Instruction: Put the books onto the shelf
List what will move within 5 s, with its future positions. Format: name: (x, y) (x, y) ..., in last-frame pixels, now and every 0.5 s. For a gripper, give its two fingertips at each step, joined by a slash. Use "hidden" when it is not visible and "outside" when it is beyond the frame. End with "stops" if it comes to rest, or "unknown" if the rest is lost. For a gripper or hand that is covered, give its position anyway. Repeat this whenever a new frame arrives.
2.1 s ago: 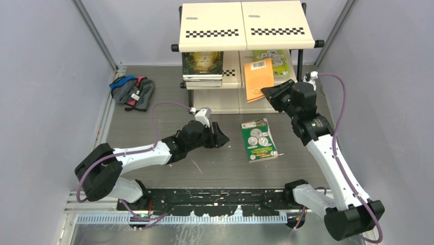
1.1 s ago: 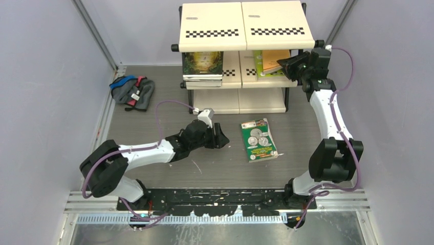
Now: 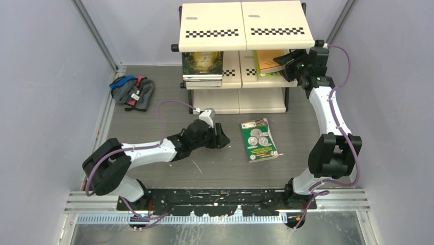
robot's right gripper: (274, 60)/(278, 70) (277, 60)/(282, 70) (279, 61)/(284, 71) (276, 69)/(279, 73) (255, 79)/(255, 79) (251, 78)/(252, 78) (254, 74)/(254, 74) (257, 72)/(257, 73) (260, 72)/(260, 72) (262, 72)/(262, 72) (264, 72)/(264, 72)

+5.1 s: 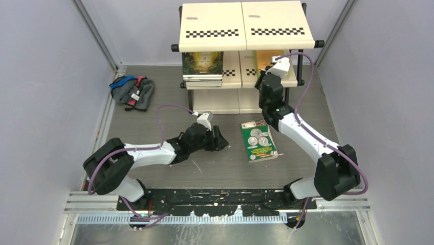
robot's left gripper: (219, 142)/(228, 142) (219, 142)/(228, 142) (219, 142)/(227, 143) (218, 141)/(226, 141) (218, 141)/(226, 141) (218, 141)/(226, 141) (218, 142)/(226, 141) (218, 141)/(226, 141) (231, 147)/(239, 148) (237, 146)/(245, 146) (239, 145)/(246, 145)
robot's right gripper: (265, 72)/(265, 73) (266, 71)/(267, 71) (258, 71)/(258, 71) (252, 72)/(253, 72) (256, 69)/(256, 69) (256, 69)/(256, 69) (253, 72)/(255, 72) (272, 90)/(284, 96) (272, 127)/(283, 135) (274, 138)/(284, 147) (270, 138)/(280, 146)

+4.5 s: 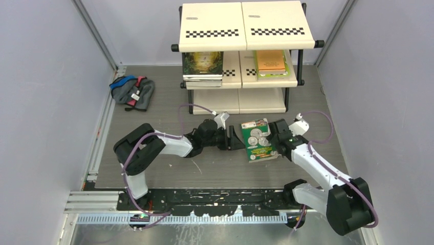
green book with coins: (259, 140) (257, 140) (255, 140) (249, 139) (244, 137) (243, 133) (243, 132) (244, 134) (245, 137) (244, 136) (242, 134)
robot's left gripper: (237, 146)/(245, 146) (239, 145)/(246, 145) (233, 147)/(240, 147) (227, 146)/(235, 146) (229, 143)/(237, 143) (229, 140)/(237, 140) (230, 140)/(237, 140) (226, 142)/(234, 141) (223, 139)/(229, 136) (224, 133)/(230, 131) (225, 134)/(231, 132)
robot's right gripper: (274, 138)/(284, 147) (270, 138)/(279, 146) (264, 139)/(274, 147) (252, 142)/(262, 150) (249, 139)/(258, 148) (247, 135)/(256, 144) (247, 137)/(251, 141) (247, 140)/(250, 144) (250, 142)/(253, 145) (249, 140)/(252, 143) (247, 138)/(250, 142)

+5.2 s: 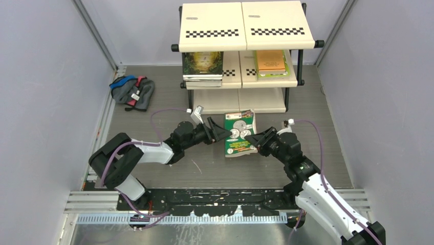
green book with coins: (241, 133) (238, 132) (237, 132) (236, 130) (233, 127) (233, 124) (236, 121) (237, 120) stops
robot's left gripper: (225, 135)/(232, 132) (227, 132)/(231, 130) (229, 130)/(230, 129) (226, 131)/(227, 129) (223, 131)/(225, 130) (228, 122)/(229, 120) (229, 122)/(230, 120) stops
robot's right gripper: (246, 137)/(248, 141) (243, 136)/(245, 139) (245, 135)/(247, 139) (252, 134)/(258, 141) (256, 138)/(260, 146) (251, 140)/(254, 150) (251, 134)/(253, 147) (253, 135)/(253, 148) (250, 134)/(250, 147) (247, 132)/(247, 145) (249, 129)/(250, 141)

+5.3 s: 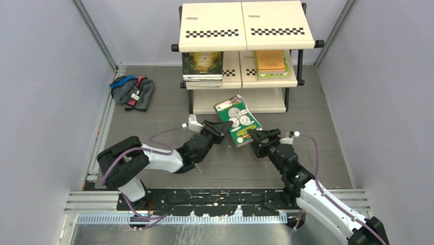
green book with coins: (238, 121) (236, 121) (236, 122) (237, 124) (240, 125) (243, 126) (247, 126) (253, 122) (254, 111) (253, 98) (256, 83)
robot's left gripper: (231, 124)/(232, 122) (229, 124)/(230, 122) (228, 125)/(229, 123) (229, 128)/(230, 126) (227, 131)/(230, 128) (225, 128)/(228, 125) (222, 129)/(225, 126) (219, 131)/(222, 129) (218, 134)/(221, 131) stops
robot's right gripper: (249, 130)/(250, 140) (249, 131)/(250, 135) (249, 131)/(249, 135) (250, 133)/(251, 136) (253, 134)/(253, 136) (256, 132)/(257, 135) (260, 133)/(261, 136) (267, 131)/(267, 133) (274, 123)/(275, 126) (269, 108)/(270, 111) (264, 93)/(265, 96)

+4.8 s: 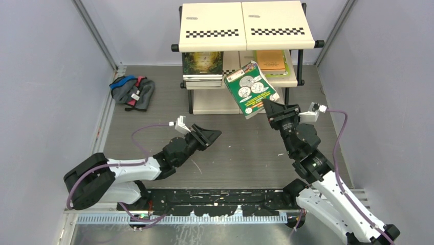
green book with coins: (252, 89) (263, 70) (277, 60) (279, 55) (270, 55) (274, 55) stops
robot's right gripper: (265, 99)/(266, 102) (274, 81)/(275, 85) (287, 71)/(286, 75) (288, 63)/(287, 67) (279, 61)/(279, 65) (281, 62)/(281, 66) (281, 64)/(281, 68) (283, 64)/(283, 68) (283, 65)/(283, 69) (282, 64)/(284, 73) (280, 66)/(282, 75)

